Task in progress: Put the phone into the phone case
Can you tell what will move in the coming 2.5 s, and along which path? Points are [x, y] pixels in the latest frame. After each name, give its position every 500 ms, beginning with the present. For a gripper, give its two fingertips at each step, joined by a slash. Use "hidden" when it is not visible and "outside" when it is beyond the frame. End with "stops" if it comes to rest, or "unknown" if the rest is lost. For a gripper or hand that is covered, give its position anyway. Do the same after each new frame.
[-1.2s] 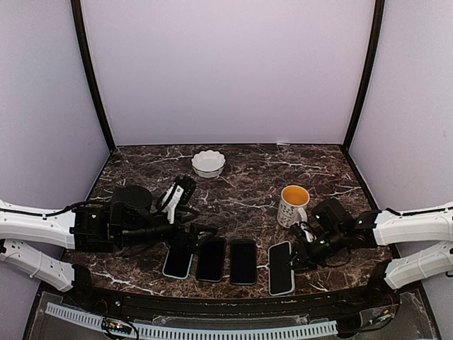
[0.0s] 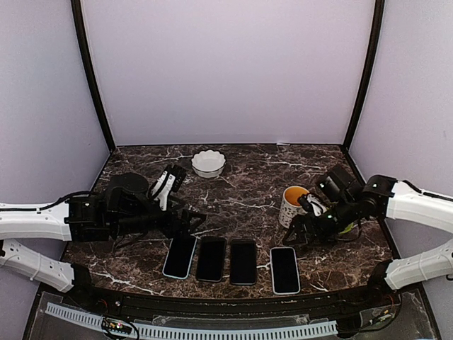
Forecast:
robot's left gripper: [184, 202]/[205, 217] [158, 161]/[183, 167] [101, 171]/[126, 168] [95, 181]/[120, 180] [103, 184]/[128, 186] [104, 182]/[128, 184]
robot's right gripper: [284, 242]/[308, 245] [295, 141]/[320, 148] [353, 151]/[377, 159] [348, 184]/[371, 190] [341, 177]/[364, 180] [346, 184]/[369, 187]

